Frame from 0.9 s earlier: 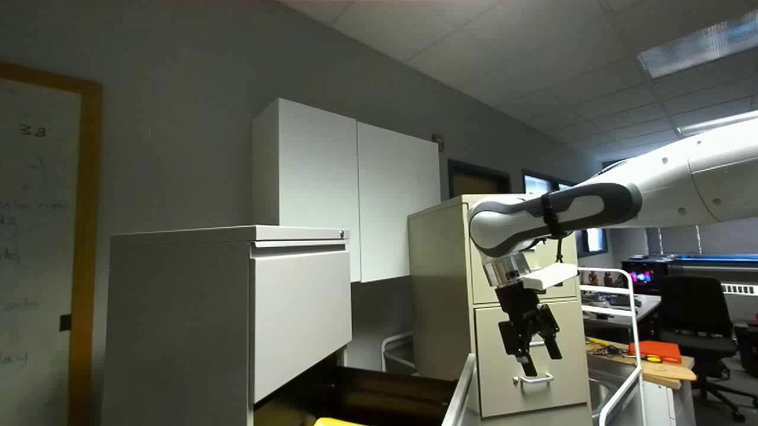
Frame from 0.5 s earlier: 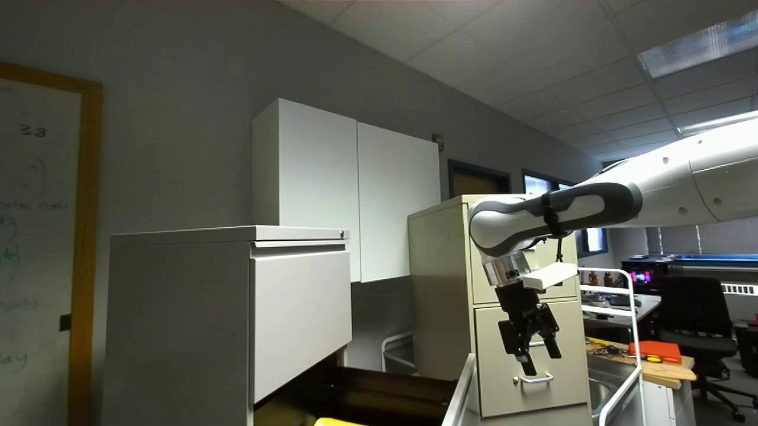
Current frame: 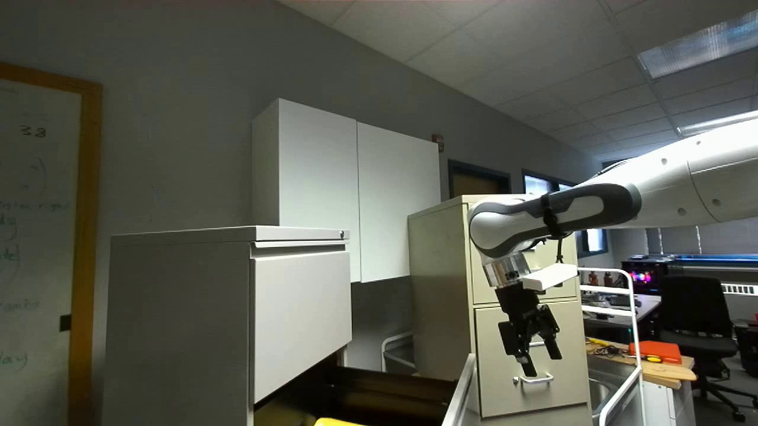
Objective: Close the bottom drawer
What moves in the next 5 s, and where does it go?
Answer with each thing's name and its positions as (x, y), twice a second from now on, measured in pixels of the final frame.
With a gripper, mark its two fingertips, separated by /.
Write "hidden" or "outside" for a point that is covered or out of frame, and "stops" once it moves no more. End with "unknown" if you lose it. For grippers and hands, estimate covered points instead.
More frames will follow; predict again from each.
light grey cabinet drawer: (374, 404) (374, 404) (374, 404) (372, 404) (357, 402) (346, 400) (337, 399) stops
gripper: (556, 359)/(532, 374) (555, 365)/(530, 378) (530, 391)/(516, 392) (483, 394)/(483, 394) (441, 370)/(441, 370) (402, 362)/(402, 362) (362, 307)/(362, 306) (355, 296)/(355, 295) (378, 317)/(378, 317) (414, 375)/(414, 375) (427, 408)/(427, 408)

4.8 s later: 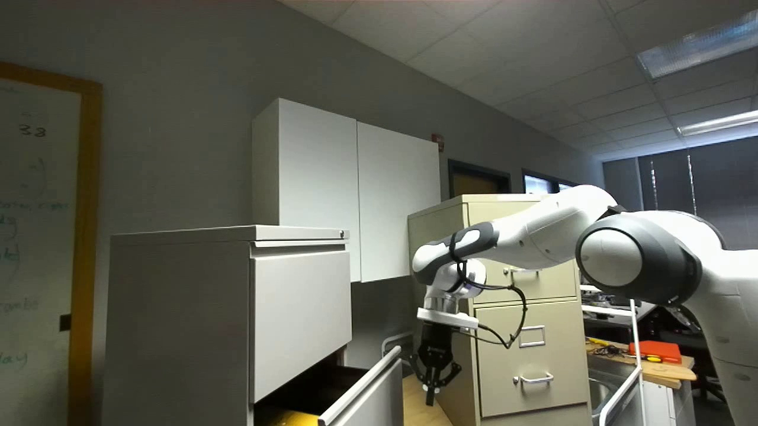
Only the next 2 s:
light grey cabinet drawer: (336, 399) (336, 399) (330, 398) (321, 398) (311, 398)
gripper: (429, 405)/(429, 405) (410, 393)/(410, 393) (387, 390)/(387, 390) (359, 370)/(358, 370) (339, 367)/(339, 367)

